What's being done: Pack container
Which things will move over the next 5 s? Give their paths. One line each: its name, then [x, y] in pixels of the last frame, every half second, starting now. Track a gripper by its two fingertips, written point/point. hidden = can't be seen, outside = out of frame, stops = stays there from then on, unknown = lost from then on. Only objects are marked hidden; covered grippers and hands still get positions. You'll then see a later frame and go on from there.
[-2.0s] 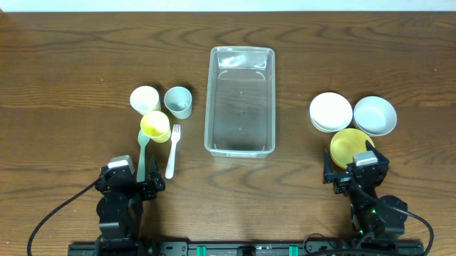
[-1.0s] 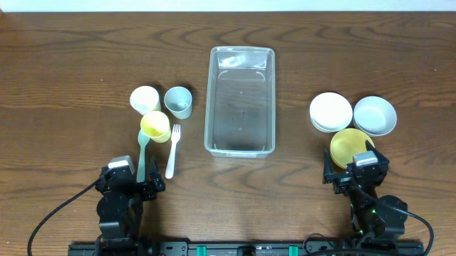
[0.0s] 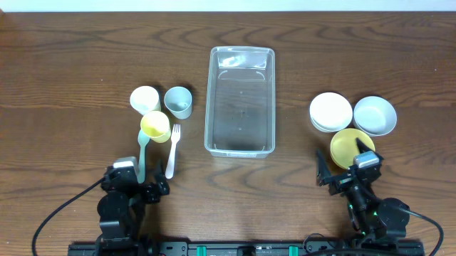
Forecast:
yellow bowl: [352, 149] [352, 149] [352, 149] [352, 149] [352, 149] [352, 150] [352, 153] [352, 160] [341, 141] [276, 89] [245, 71]
robot's left gripper: [124, 166]/[159, 161] [131, 162]/[166, 158] [114, 126]/[153, 117] [101, 119]/[141, 109] stops
robot's right gripper: [317, 150]/[355, 139] [301, 164]/[328, 147] [331, 133]/[369, 135] [322, 102]/[357, 107] [361, 132]/[394, 153] [358, 164]/[371, 175] [366, 169]/[372, 174] [367, 177]/[367, 177] [358, 149]/[358, 149] [294, 92]/[294, 92] [257, 72]/[258, 73]

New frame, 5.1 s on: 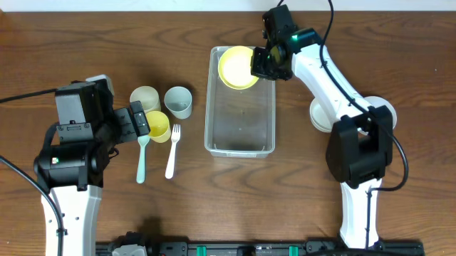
yellow bowl: [239, 68] [243, 87] stops
grey-blue bowl: [375, 116] [375, 116] [375, 116] [374, 117] [370, 121] [398, 87] [264, 69] [251, 77] [244, 81] stops
white bowl: [331, 112] [331, 112] [331, 112] [330, 112] [328, 112] [295, 109] stops
robot's right gripper: [255, 70]/[258, 71] [258, 64]/[273, 68] [379, 82]/[405, 98] [382, 120]/[404, 138] [381, 138]/[383, 139] [412, 101]/[412, 101] [278, 76]/[278, 76] [254, 71]/[264, 74] [317, 56]/[332, 62] [281, 49]/[291, 50] [237, 78]/[241, 78]

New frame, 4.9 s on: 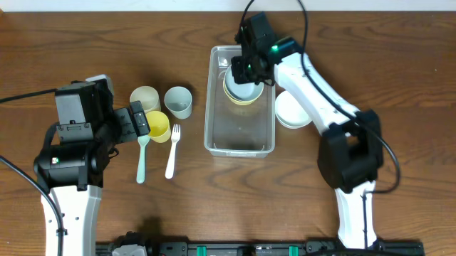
white bowl: [295, 109] [295, 109] [295, 109] [295, 109] [295, 109] [295, 109] [295, 109] [295, 109] [295, 109] [273, 91] [252, 73]
robot's right gripper: [236, 75]/[241, 74] [238, 84]/[243, 83] [238, 86]/[248, 84] [217, 85]/[233, 81] [227, 93]/[233, 91] [228, 87]/[233, 86] [262, 87]/[269, 86] [300, 94]/[316, 96] [311, 118]/[317, 119] [325, 101]/[325, 101] [271, 76]/[271, 76]

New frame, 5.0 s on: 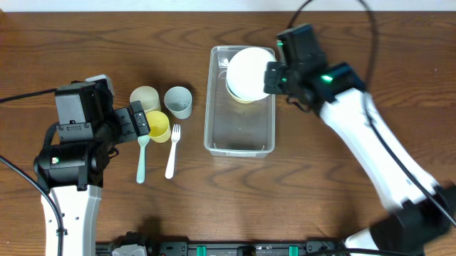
white bowl: [252, 73] [247, 76] [246, 78] [245, 78] [245, 78] stops
robot's right gripper: [271, 76]/[271, 76] [263, 72]/[277, 74] [267, 76]/[271, 76] [261, 63]/[261, 63] [260, 74]/[260, 74] [253, 64]/[267, 65] [258, 70]/[267, 70] [263, 73]/[263, 73] [258, 77]/[264, 78] [258, 65]/[272, 67] [259, 97]/[268, 96]

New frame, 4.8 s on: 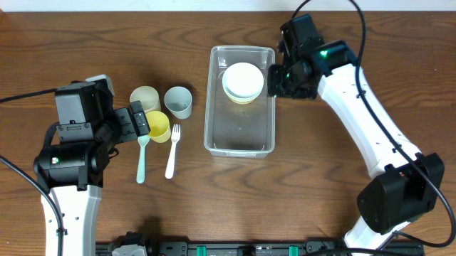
yellow bowl: [243, 85] [243, 85] [243, 85] [260, 84] [275, 84] [274, 83] [269, 85] stops
grey-blue bowl: [242, 82] [242, 82] [242, 82] [260, 82] [275, 82] [274, 81] [269, 83] stops
white bowl: [243, 80] [243, 80] [243, 80] [261, 80] [275, 79] [275, 79] [270, 81] stops
clear plastic container: [240, 102] [240, 102] [240, 102] [256, 101] [270, 100] stops
robot's left gripper: [101, 121]/[141, 111] [101, 121]/[141, 111] [101, 121]/[141, 111] [101, 121]/[141, 111] [101, 121]/[141, 111] [101, 121]/[141, 111] [101, 121]/[141, 111] [101, 121]/[141, 111] [101, 119]/[140, 109] [113, 128]/[149, 114] [120, 124]/[149, 110]
robot's right gripper: [266, 89]/[283, 91] [261, 92]/[277, 91] [268, 103]/[277, 104] [298, 112]/[302, 113] [301, 98]/[308, 98] [303, 88]/[309, 86] [298, 87]/[304, 84] [293, 86]/[308, 80] [350, 61]/[396, 69] [421, 83]/outside [421, 83]/outside

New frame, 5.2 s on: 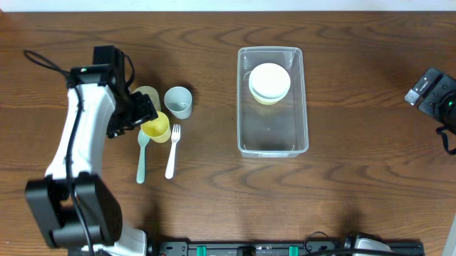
yellow cup: [155, 127] [155, 131] [159, 119] [224, 111] [251, 110] [255, 113] [255, 115] [254, 110] stops
cream white cup: [145, 102] [145, 102] [145, 102] [145, 102] [145, 102] [145, 102] [145, 102] [145, 102] [145, 102] [150, 110] [184, 69]
robot's left gripper: [125, 131]/[151, 119] [142, 140]/[147, 138] [140, 133]/[141, 132] [219, 109]/[220, 109] [242, 109]/[243, 109] [242, 107]/[249, 109] [236, 90]/[251, 94] [139, 78]/[169, 77] [126, 111]/[150, 104] [136, 115]/[137, 114] [171, 71]/[172, 71]

